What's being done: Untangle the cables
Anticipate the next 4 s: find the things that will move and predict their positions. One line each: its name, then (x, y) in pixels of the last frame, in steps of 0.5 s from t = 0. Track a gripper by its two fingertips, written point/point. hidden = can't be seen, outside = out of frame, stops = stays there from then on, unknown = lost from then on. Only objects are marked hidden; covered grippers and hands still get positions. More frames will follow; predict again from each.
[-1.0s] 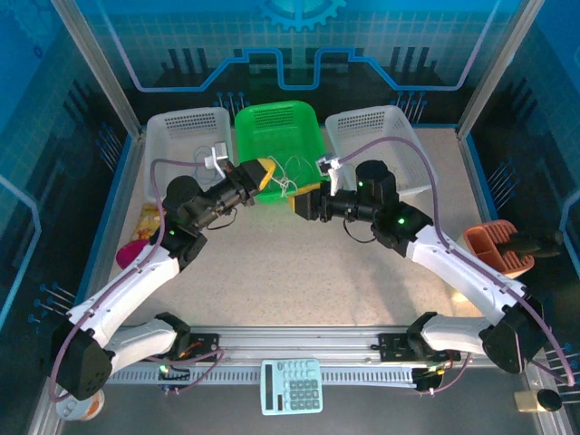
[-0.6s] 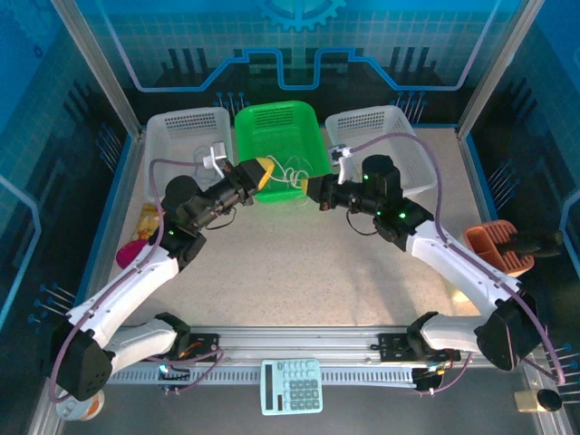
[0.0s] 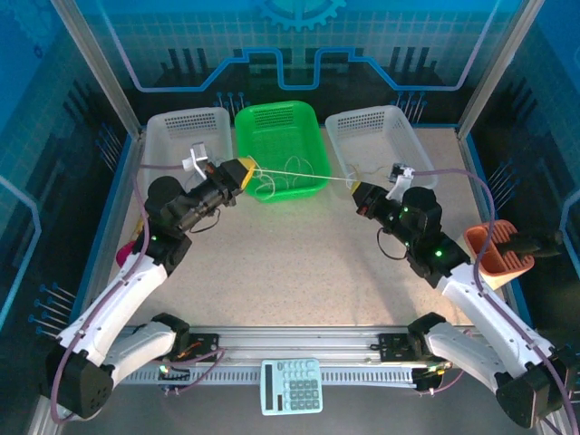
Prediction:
pale green cable: (282, 179) (259, 130) (277, 135) (279, 163) (276, 169) stops
robot's left gripper: (251, 161)/(251, 160) (248, 109)/(248, 109) (269, 87)/(269, 86) (265, 119)/(282, 105) (242, 130)/(266, 121) (192, 182)/(225, 182) (178, 210)/(212, 207) (185, 210)/(216, 209) (192, 200)/(221, 200)
robot's right gripper: (357, 184)/(357, 184) (337, 200)/(355, 203) (348, 218)/(370, 221) (355, 222)/(380, 224) (363, 211)/(395, 213) (375, 213)/(410, 215) (383, 212)/(417, 212) (384, 213)/(416, 212) (378, 199)/(409, 197)

